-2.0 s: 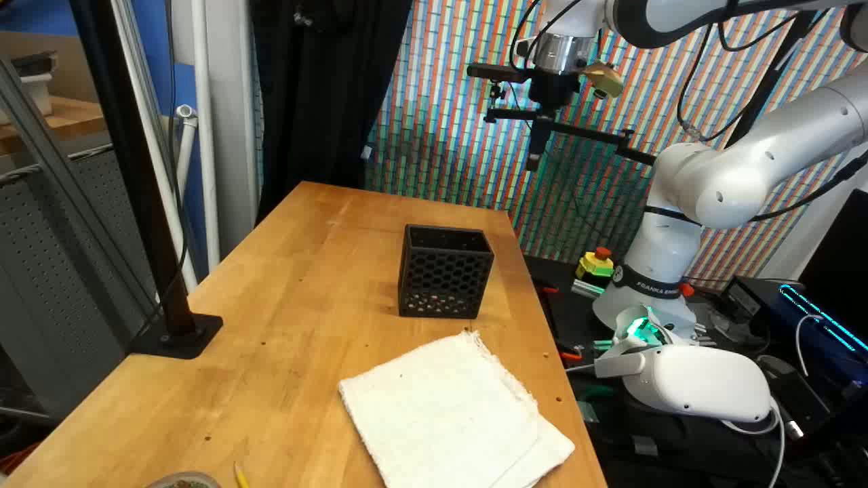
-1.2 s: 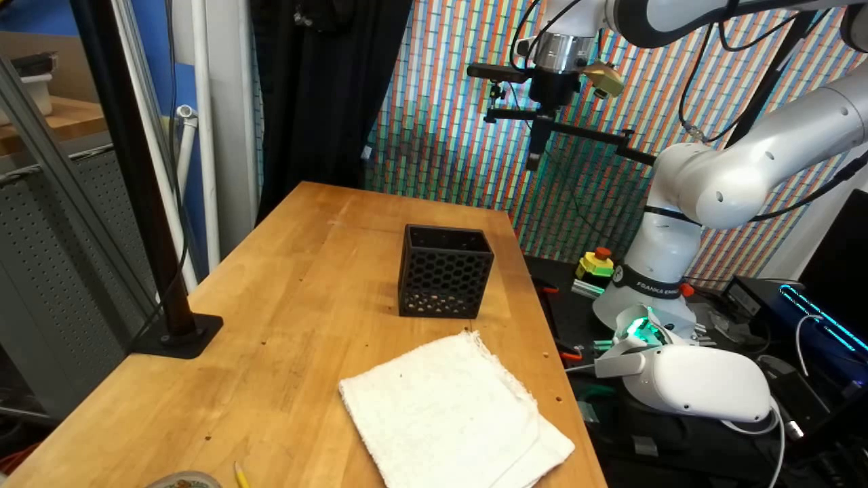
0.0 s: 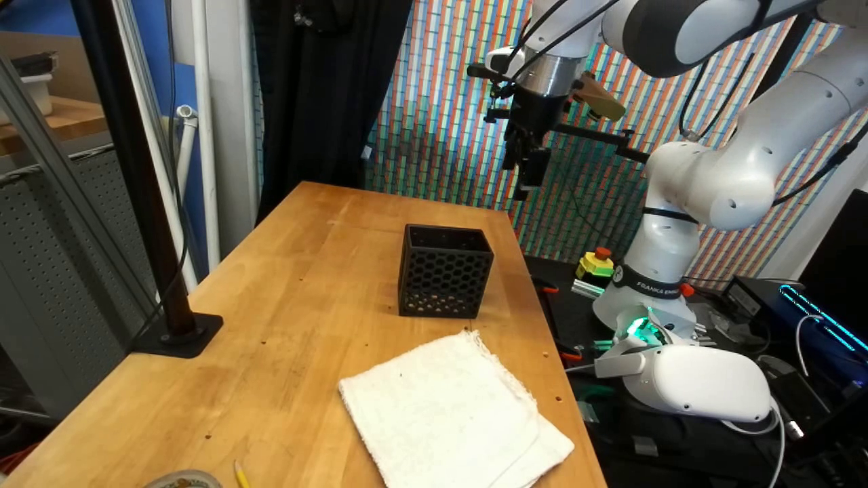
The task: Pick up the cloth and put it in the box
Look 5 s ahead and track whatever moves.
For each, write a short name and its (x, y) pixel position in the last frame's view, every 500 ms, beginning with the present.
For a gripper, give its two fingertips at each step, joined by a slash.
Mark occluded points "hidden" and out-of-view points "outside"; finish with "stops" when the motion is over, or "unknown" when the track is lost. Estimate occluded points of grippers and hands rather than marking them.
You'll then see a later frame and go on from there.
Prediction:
white cloth: (453, 418) (453, 418) (453, 418) (453, 418) (453, 418) (454, 417) (450, 411) (441, 399) (433, 377) (435, 296) (439, 212)
gripper: (506, 168)/(517, 197) (465, 172)/(495, 213) (407, 229)/(455, 275) (401, 310)/(472, 349) (423, 375)/(494, 396) (428, 387)/(489, 398) (427, 383)/(474, 391) (432, 368)/(443, 370) (430, 338)/(438, 341) (438, 248)/(445, 254) (459, 162)/(464, 168)

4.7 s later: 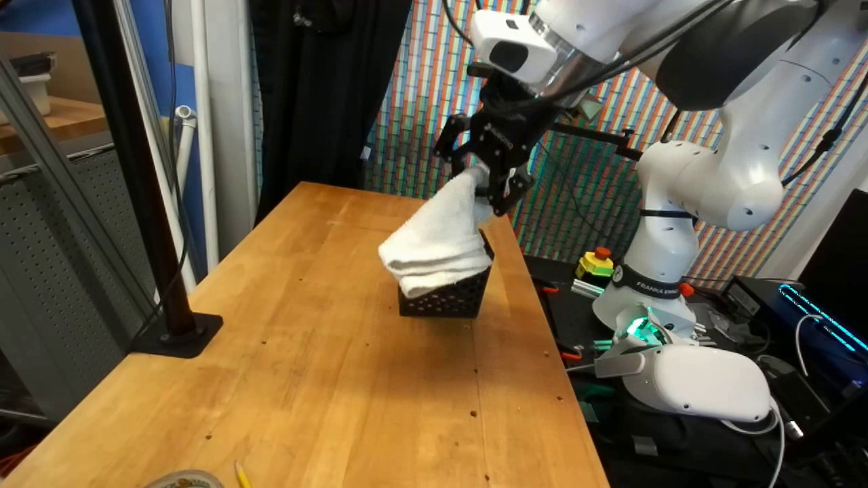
white cloth: (439, 237) (439, 190) (439, 202) (438, 217) (437, 233) (430, 234) (423, 234) stops
black honeycomb box: (445, 271) (445, 271) (444, 274) (444, 276) (443, 279) (436, 278) (429, 276) stops
gripper: (451, 197)/(457, 203) (459, 160)/(463, 165) (461, 201)/(464, 206) (467, 221)/(471, 227) (461, 228)/(465, 234) (435, 256)/(441, 262) (425, 259)/(436, 263) (431, 222)/(472, 235) (431, 180)/(483, 198) (413, 177)/(435, 185) (420, 229)/(428, 230)

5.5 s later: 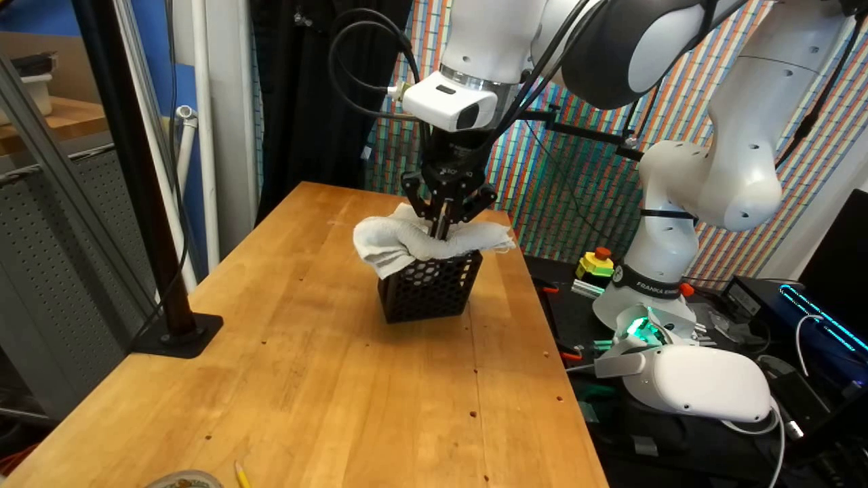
white cloth: (423, 237) (423, 237) (422, 238) (418, 240) (412, 240) (411, 240) (410, 239) (410, 239) (410, 243) (412, 256) (406, 257)
black honeycomb box: (429, 275) (427, 277) (427, 277) (424, 276) (418, 274) (416, 274) (416, 274) (416, 274) (416, 274) (415, 274) (407, 275)
gripper: (430, 238)/(439, 239) (431, 238)/(440, 239) (425, 246)/(433, 246) (417, 260)/(425, 260) (411, 255)/(419, 255) (414, 225)/(422, 225) (416, 212)/(424, 213) (422, 235)/(430, 234) (422, 251)/(429, 248) (417, 273)/(423, 270) (411, 272)/(418, 269)

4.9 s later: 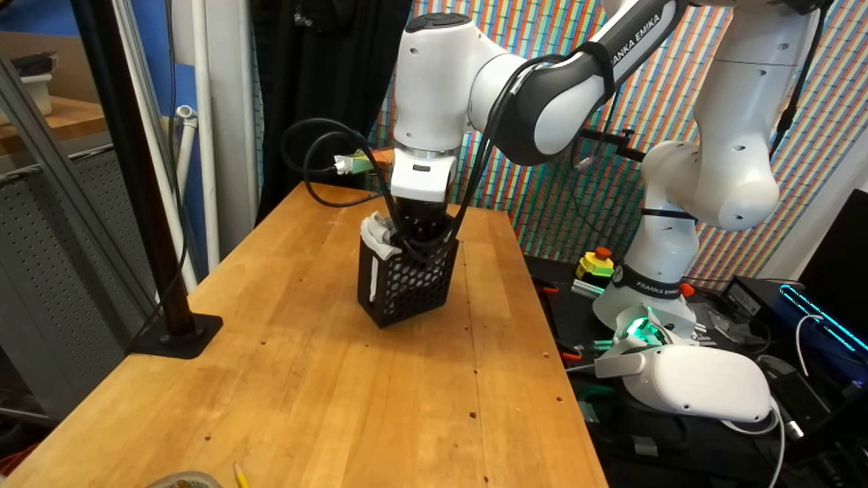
black honeycomb box: (407, 275) (407, 275) (407, 275) (407, 275) (407, 275) (407, 275) (407, 275) (406, 273) (414, 270) (407, 266) (389, 258)
gripper: (411, 272)/(418, 269) (414, 261)/(421, 259) (413, 208)/(422, 207) (398, 180)/(411, 181) (358, 188)/(404, 192) (332, 218)/(393, 220) (348, 226)/(374, 227) (392, 223)/(402, 223) (426, 243)/(435, 242) (416, 244)/(425, 243) (391, 239)/(398, 237)

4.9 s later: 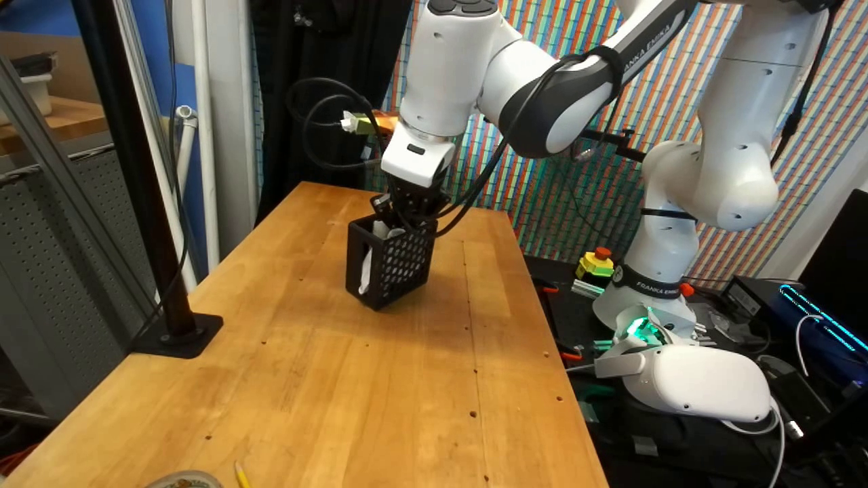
white cloth: (391, 256) (384, 256) (378, 256) (377, 255) (377, 255) (377, 256) (376, 260) (374, 264) (372, 267) (370, 271) (382, 278)
black honeycomb box: (391, 258) (384, 258) (377, 258) (376, 258) (376, 258) (376, 258) (376, 258) (374, 258) (372, 260) (370, 262) (382, 267)
gripper: (397, 238)/(405, 237) (386, 241)/(393, 238) (378, 240)/(401, 232) (370, 192)/(415, 186) (379, 187)/(401, 185) (380, 207)/(387, 206) (367, 237)/(375, 234) (367, 247)/(375, 245) (373, 262)/(380, 259) (374, 271)/(381, 268) (385, 273)/(393, 270)

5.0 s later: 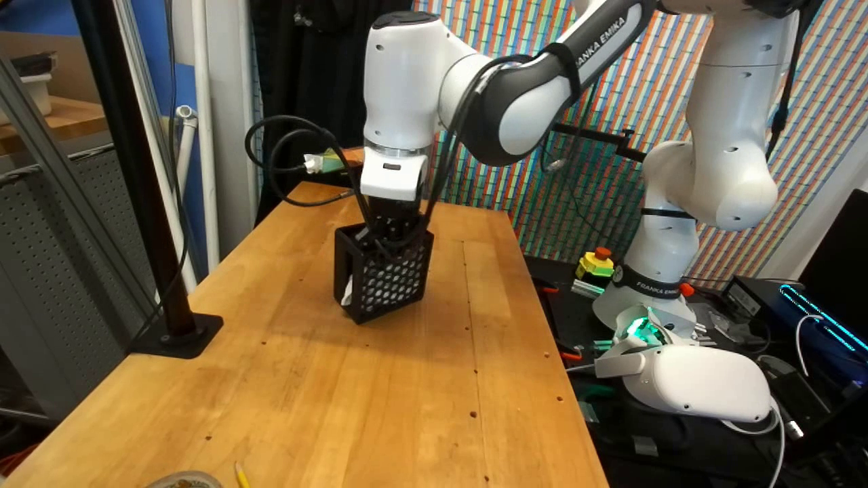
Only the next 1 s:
white cloth: (382, 278) (400, 285) (400, 285)
black honeycomb box: (382, 267) (400, 277) (400, 277)
gripper: (385, 273)/(393, 270) (413, 249)/(422, 247) (427, 186)/(437, 188)

